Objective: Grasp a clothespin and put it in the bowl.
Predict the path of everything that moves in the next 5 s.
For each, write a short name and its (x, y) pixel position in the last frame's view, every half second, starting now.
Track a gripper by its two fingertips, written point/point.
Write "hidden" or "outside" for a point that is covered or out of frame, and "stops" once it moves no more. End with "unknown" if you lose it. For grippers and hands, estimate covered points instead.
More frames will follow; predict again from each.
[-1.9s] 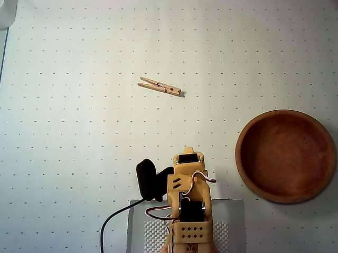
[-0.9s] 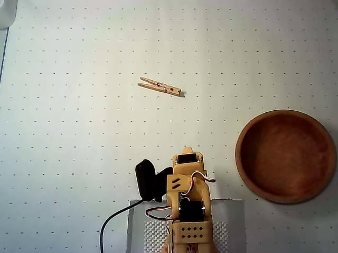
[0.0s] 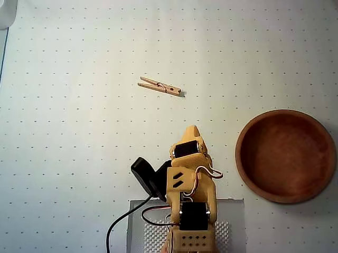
gripper: (193, 126)/(193, 126) (195, 85)/(195, 85) (195, 56)/(195, 56) (195, 68)/(195, 68) (194, 84)/(194, 84) (192, 99)/(192, 99) (181, 111)/(181, 111) (180, 107)/(180, 107) (178, 99)/(178, 99) stops

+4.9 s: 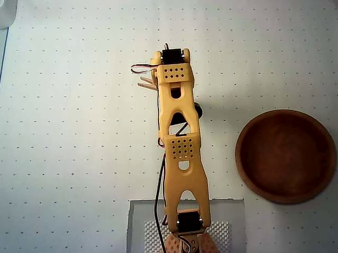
gripper: (177, 99)/(177, 99) (171, 100)/(171, 100) (171, 104)/(171, 104) (162, 97)/(162, 97) (154, 90)/(154, 90) (159, 85)/(159, 85) (155, 89)/(155, 89) (155, 91)/(155, 91) (147, 99)/(147, 99) (145, 94)/(142, 74) (145, 84)/(142, 63)

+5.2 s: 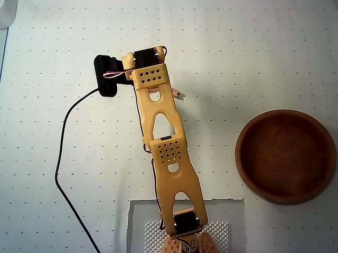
wooden clothespin: (159, 87) (157, 86) (158, 85) (158, 86) (156, 91) (153, 93) (157, 71) hidden hidden hidden hidden
gripper: (148, 87)/(147, 65) (153, 89)/(159, 68) (167, 98)/(175, 79) (170, 103)/(178, 85) (170, 103)/(172, 99) (170, 101)/(171, 96) (168, 58)/(168, 53) (173, 64)/(171, 58) (210, 77)/(206, 73) (241, 111)/(236, 107) (256, 138)/(252, 134)

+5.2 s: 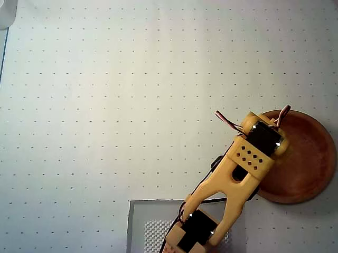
gripper: (267, 145)/(263, 141) (282, 164)/(277, 159) (288, 155)/(284, 151) (285, 149)/(281, 145) (292, 150)/(289, 146) (293, 150)/(272, 126) (290, 112)/(266, 87) (237, 92)/(221, 76) (190, 98)/(190, 97) (177, 90)/(177, 90) (178, 96)/(178, 95)

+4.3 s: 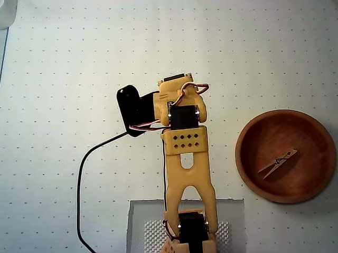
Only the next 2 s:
gripper: (177, 91)/(177, 91) (176, 94)/(176, 94) (178, 105)/(178, 105) (180, 120)/(180, 120) (190, 130)/(190, 130)

